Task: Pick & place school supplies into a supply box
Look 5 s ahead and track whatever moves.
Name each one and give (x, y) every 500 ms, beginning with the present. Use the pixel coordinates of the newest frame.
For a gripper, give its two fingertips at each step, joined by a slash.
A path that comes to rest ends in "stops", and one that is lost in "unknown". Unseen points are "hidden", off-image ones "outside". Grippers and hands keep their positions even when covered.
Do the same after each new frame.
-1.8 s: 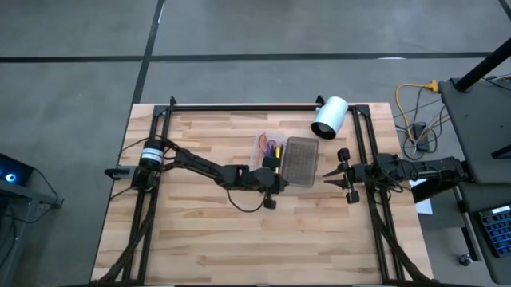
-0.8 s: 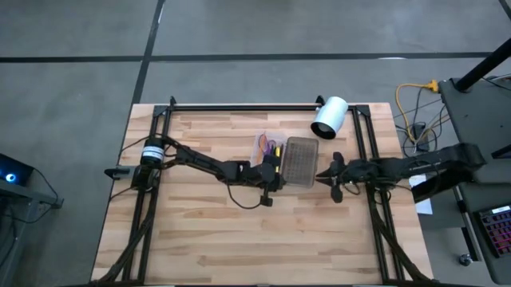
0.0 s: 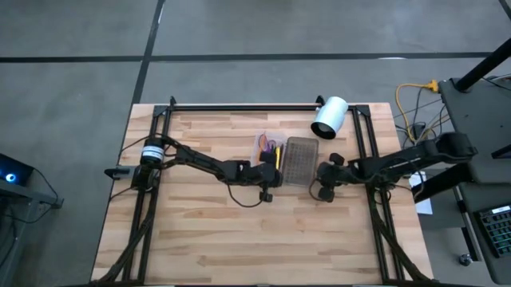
plastic supply box with gray lid: (283, 160) (283, 160) (283, 160) (283, 160) (282, 158) (281, 157) (279, 156) (277, 155) (276, 155) (275, 156) (272, 157)
robot's right gripper: (316, 180)/(317, 177) (313, 180)/(314, 177) (312, 179)/(313, 177) (311, 176)/(312, 173) (307, 175)/(308, 172) (302, 174)/(303, 171) (296, 171)/(297, 168) (294, 168)/(295, 165) (294, 166)/(295, 163) (293, 165)/(294, 162) (288, 166)/(289, 163)

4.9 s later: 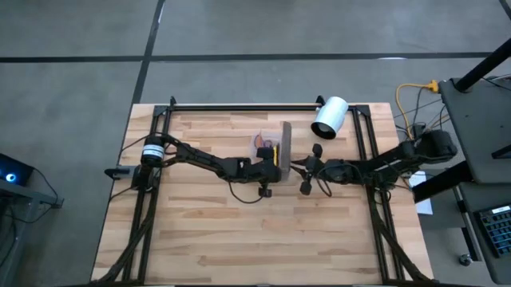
plastic supply box with gray lid: (273, 156) (267, 159) (266, 159) (265, 160) (263, 162) stops
robot's left gripper: (279, 170)/(279, 170) (278, 168)/(278, 168) (273, 162)/(273, 162) (261, 147)/(261, 147) (248, 144)/(248, 144) (245, 148)/(245, 148) (258, 178)/(258, 178) (254, 187)/(254, 187) (250, 175)/(250, 175) (235, 170)/(235, 170) (218, 159)/(218, 159)
robot's right gripper: (289, 166)/(290, 163) (286, 167)/(287, 165) (286, 167)/(287, 164) (285, 168)/(285, 165) (280, 175)/(280, 172) (274, 178)/(274, 174) (276, 181)/(276, 177) (276, 179)/(276, 176) (286, 175)/(286, 172) (300, 172)/(300, 168) (311, 168)/(311, 165)

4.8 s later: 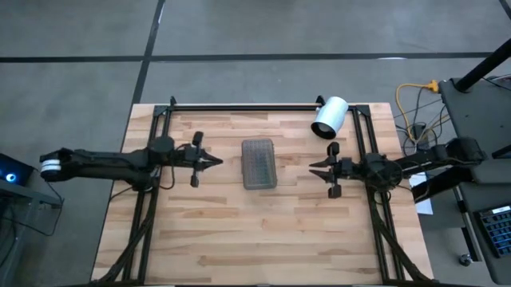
robot's left gripper: (223, 161)/(223, 161) (214, 157)/(214, 157) (211, 156)/(211, 156) (206, 155)/(206, 155) (203, 154)/(203, 154) (205, 156)/(205, 156) (207, 159)/(207, 159) stops
robot's right gripper: (308, 170)/(308, 166) (313, 169)/(313, 166) (315, 172)/(315, 168) (315, 163)/(316, 160) stops

